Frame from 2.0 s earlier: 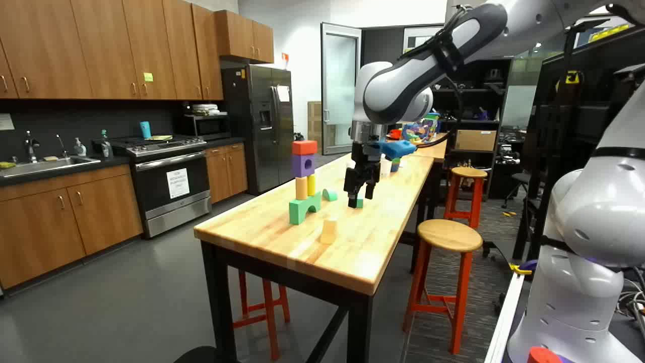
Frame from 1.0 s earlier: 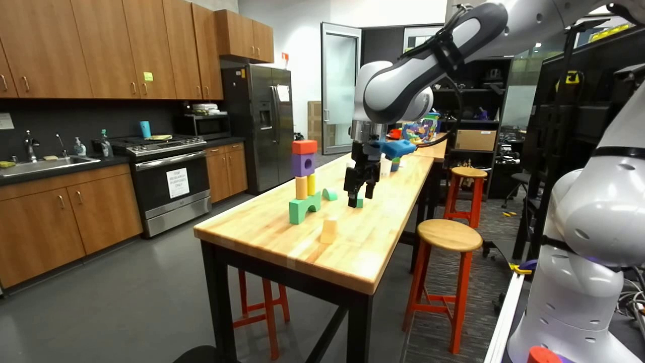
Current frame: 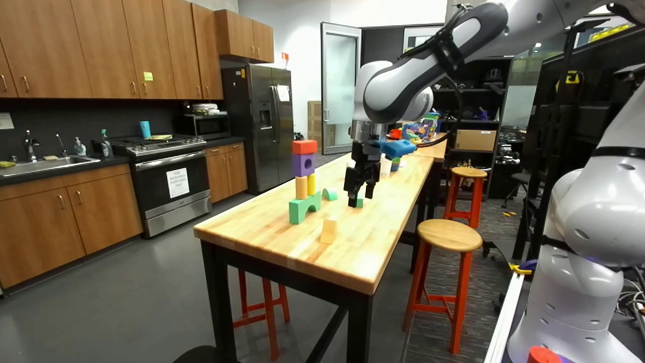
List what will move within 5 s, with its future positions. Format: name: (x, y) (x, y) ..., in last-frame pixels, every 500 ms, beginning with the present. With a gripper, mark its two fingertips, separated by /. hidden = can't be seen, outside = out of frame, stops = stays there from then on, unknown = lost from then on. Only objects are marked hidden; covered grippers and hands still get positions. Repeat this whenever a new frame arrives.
gripper: (367, 200)/(352, 209) (365, 201)/(349, 209) (361, 196)/(339, 203) (369, 183)/(345, 188) (369, 182)/(346, 188) (368, 174)/(344, 179) (370, 173)/(347, 176) (369, 185)/(346, 187) stops

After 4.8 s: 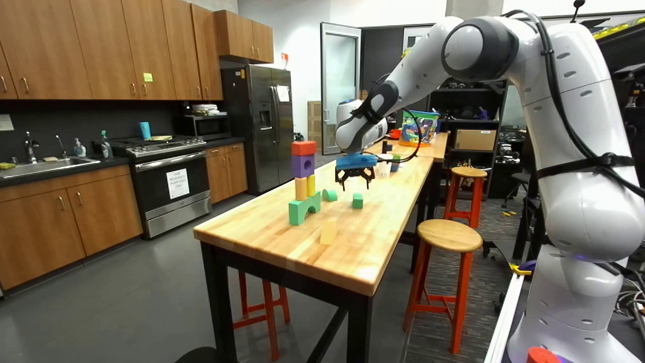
green rectangular block: (358, 201) (358, 201) (358, 201) (358, 201) (357, 201) (357, 200) (359, 196) (363, 174) (363, 159) (360, 155) (358, 152)
gripper: (367, 189)/(345, 190) (367, 189)/(345, 191) (366, 192)/(344, 193) (368, 193)/(347, 193) (370, 196)/(350, 197) (362, 202)/(353, 203) (364, 199)/(354, 200) (367, 177)/(358, 178) (367, 161)/(357, 162) stops

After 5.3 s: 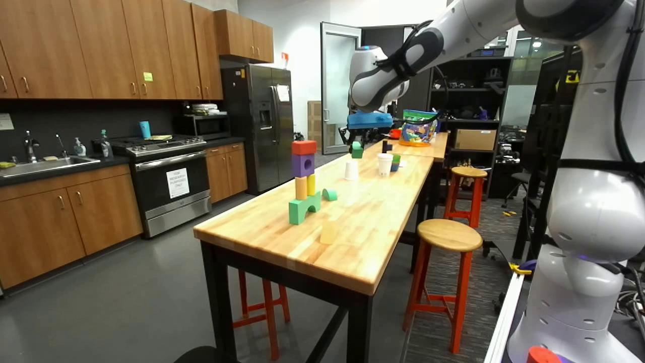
green rectangular block: (357, 150) (350, 125) (350, 122) (353, 128) (357, 129) (361, 130) (361, 130) (361, 131) (366, 141) (371, 154) (373, 168)
gripper: (361, 153)/(351, 153) (353, 121)/(343, 122) (354, 128)/(344, 129) (359, 132)/(349, 132) (366, 132)/(356, 133) (365, 132)/(356, 133) (365, 132)/(356, 133) (365, 132)/(355, 133) (367, 136)/(357, 137) (378, 158)/(368, 160) (377, 170)/(368, 174)

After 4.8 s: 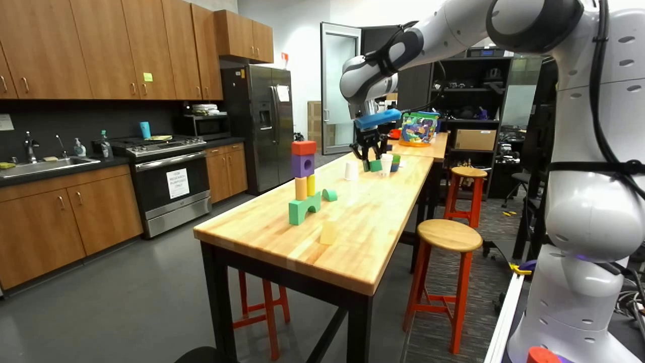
green rectangular block: (374, 165) (371, 171) (378, 166) (388, 160) (410, 144) (422, 127) (428, 118) (418, 115) (392, 126) (383, 137) (387, 144)
gripper: (379, 167)/(369, 170) (377, 172)/(368, 176) (384, 164)/(375, 167) (393, 161)/(385, 165) (419, 149)/(411, 153) (430, 126)/(421, 129) (432, 122)/(423, 124) (430, 115)/(420, 116) (389, 131)/(379, 132) (383, 135)/(372, 135) (385, 141)/(374, 141)

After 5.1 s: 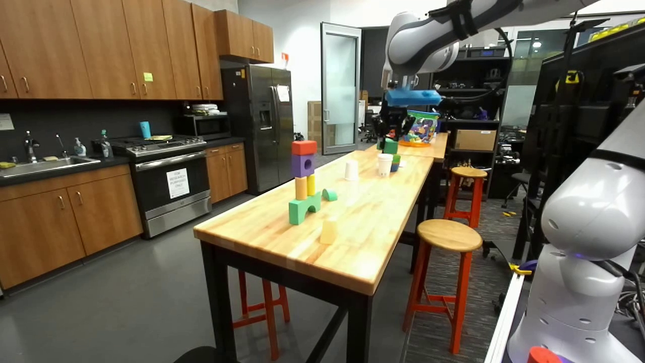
green rectangular block: (388, 146) (403, 155) (394, 150) (391, 149) (383, 147) (372, 145) (362, 142) (352, 138) (347, 139) stops
gripper: (392, 148)/(381, 149) (407, 159)/(396, 159) (399, 155)/(387, 154) (394, 154)/(383, 153) (395, 154)/(383, 153) (385, 155)/(374, 153) (366, 148)/(354, 144) (356, 144)/(345, 140) (351, 145)/(340, 142) stops

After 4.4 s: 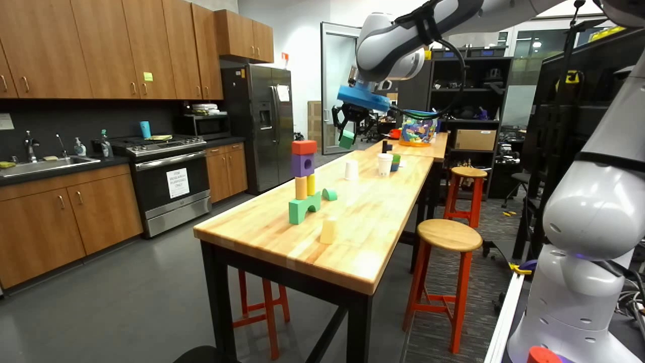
green rectangular block: (347, 139) (347, 141) (347, 142) (347, 143) (345, 139) (343, 133) (339, 126) (332, 123) (324, 121) (317, 119) (316, 118)
gripper: (351, 145)/(340, 142) (351, 145)/(340, 142) (350, 146)/(339, 143) (350, 149)/(339, 146) (350, 145)/(339, 142) (348, 138)/(336, 136) (344, 132)/(333, 130) (338, 126)/(326, 126) (329, 125)/(318, 124) (322, 124)/(312, 121) (321, 123)/(311, 119)

